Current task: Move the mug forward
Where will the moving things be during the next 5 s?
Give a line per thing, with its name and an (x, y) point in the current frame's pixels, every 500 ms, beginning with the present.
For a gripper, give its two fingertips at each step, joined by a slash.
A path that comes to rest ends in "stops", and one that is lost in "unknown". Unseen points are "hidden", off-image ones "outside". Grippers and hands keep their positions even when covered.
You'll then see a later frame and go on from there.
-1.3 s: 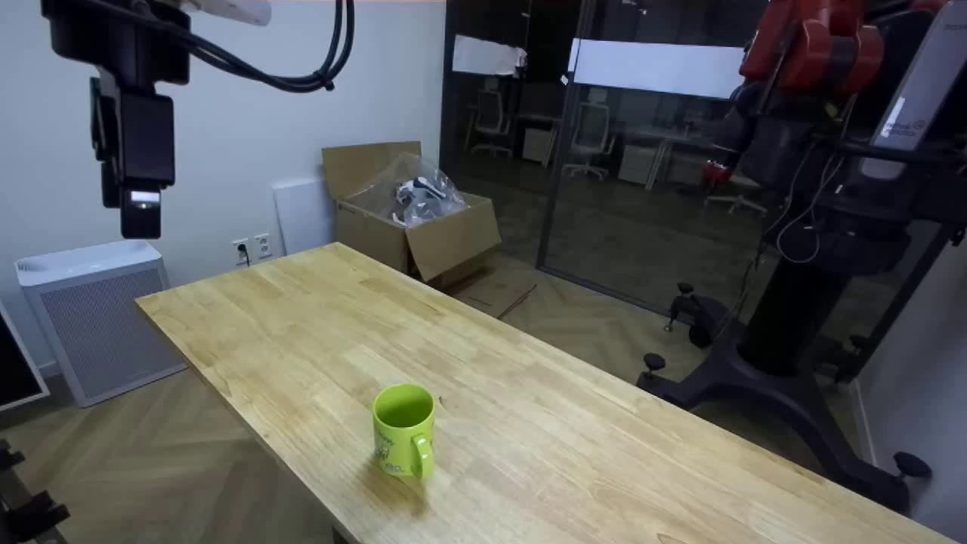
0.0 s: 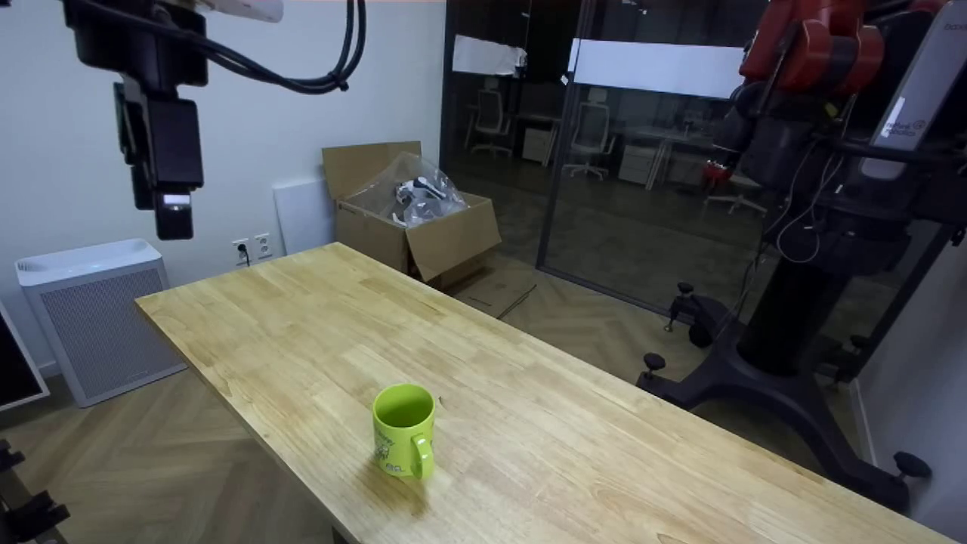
green mug: (403, 431) (403, 431) (403, 431) (403, 431) (403, 431) (403, 431) (403, 431) (403, 431) (406, 431) (410, 430) (441, 397)
gripper: (175, 234)/(151, 206) (341, 263)/(305, 238) (359, 279)/(315, 257) (448, 368)/(376, 355) (451, 380)/(379, 367) (444, 399)/(376, 381) (466, 411)/(403, 396) (469, 432)/(409, 418) (457, 433)/(427, 427) (438, 426)/(432, 425) (458, 405)/(452, 404)

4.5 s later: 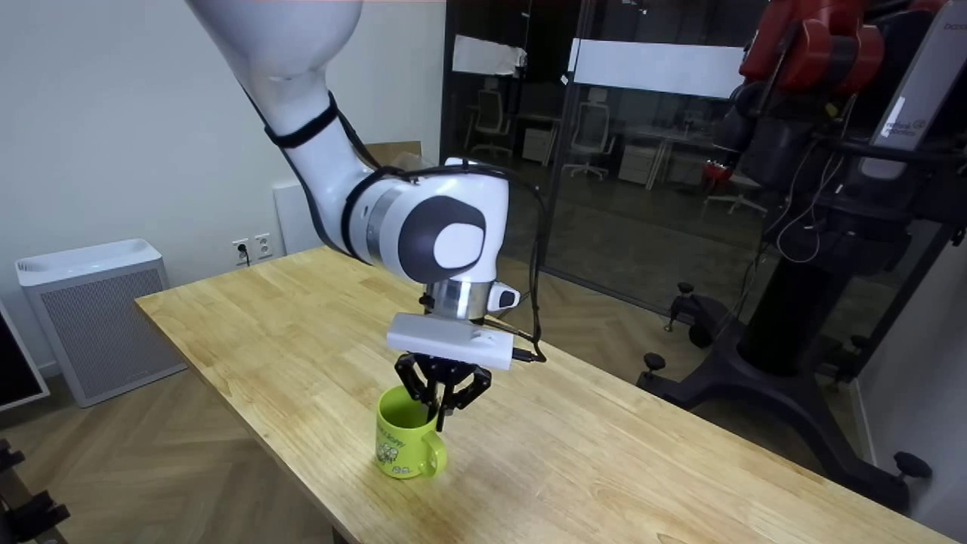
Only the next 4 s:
green mug: (408, 432) (439, 399) (470, 366) (490, 346) (488, 350) (484, 352) (476, 355) (474, 361) (474, 364)
gripper: (438, 426)/(432, 425) (455, 408)/(449, 407) (499, 362)/(493, 360) (519, 337)/(513, 336) (512, 348)/(507, 346) (509, 344)/(503, 343) (498, 350)/(493, 349) (496, 354)/(491, 353) (507, 355)/(482, 348)

